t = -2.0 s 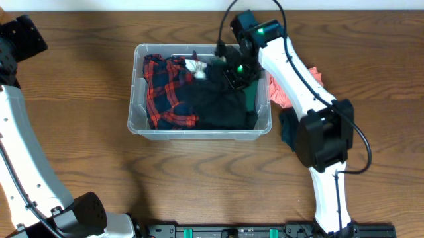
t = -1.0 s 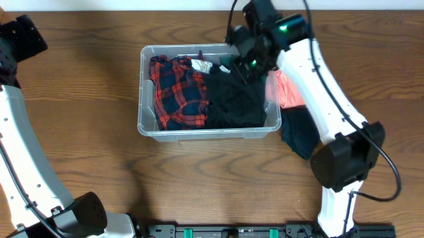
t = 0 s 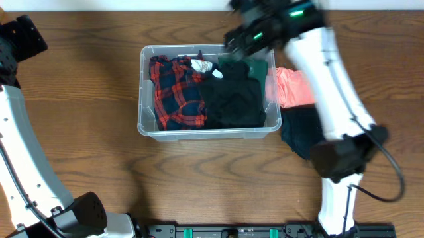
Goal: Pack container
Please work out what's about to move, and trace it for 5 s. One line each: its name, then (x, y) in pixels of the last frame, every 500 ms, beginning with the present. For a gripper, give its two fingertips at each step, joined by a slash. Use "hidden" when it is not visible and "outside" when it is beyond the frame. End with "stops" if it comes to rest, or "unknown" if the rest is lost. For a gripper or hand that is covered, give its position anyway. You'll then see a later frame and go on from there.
pink garment: (293, 88) (293, 88) (293, 88) (293, 88) (312, 40) (224, 31) (179, 52) (173, 65) (177, 68) stops
robot's right gripper: (234, 41)/(261, 30) (348, 45)/(377, 54) (316, 83)/(337, 91) (304, 90)/(306, 91) (330, 41)/(331, 41) (243, 22)/(243, 22) (178, 42)/(179, 42) (191, 71)/(199, 71) (208, 42)/(224, 37) (325, 47)/(352, 57) (341, 100)/(362, 112)

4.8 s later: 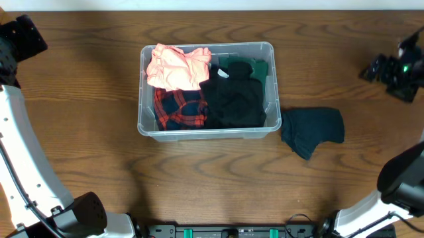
dark navy garment: (310, 130) (310, 130) (308, 129) (299, 94) (254, 53) (192, 84) (184, 105) (188, 102) (195, 100) (200, 103) (197, 104)
robot's right gripper: (358, 79)/(383, 94) (327, 112)/(347, 123) (321, 125)/(324, 127) (342, 72)/(343, 72) (259, 32)/(260, 32) (206, 64)/(208, 65) (211, 100)/(218, 103) (198, 67)/(200, 67) (206, 81)/(208, 80) (236, 83)/(255, 82) (220, 73)/(220, 73)

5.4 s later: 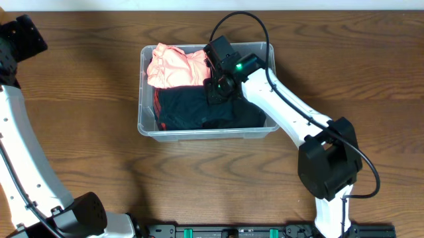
robot's right gripper: (214, 97)/(214, 97) (229, 73)/(255, 68) (304, 40)/(351, 41) (332, 86)/(385, 87) (388, 123)/outside (400, 137)/outside (350, 129)/(393, 140) (332, 138)/(371, 146) (319, 140)/(355, 147) stops

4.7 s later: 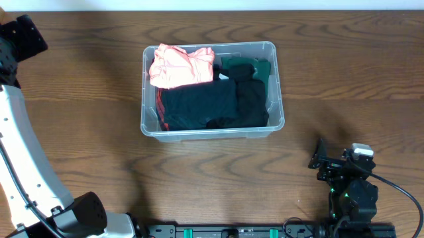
robot's left gripper: outside/(27, 32) outside/(27, 32) outside/(32, 29) (18, 61)/(78, 53) (66, 120)/(114, 116) (92, 147)/(136, 149) (107, 136)/(146, 138) (124, 139)/(159, 142) (133, 139)/(166, 145) stops

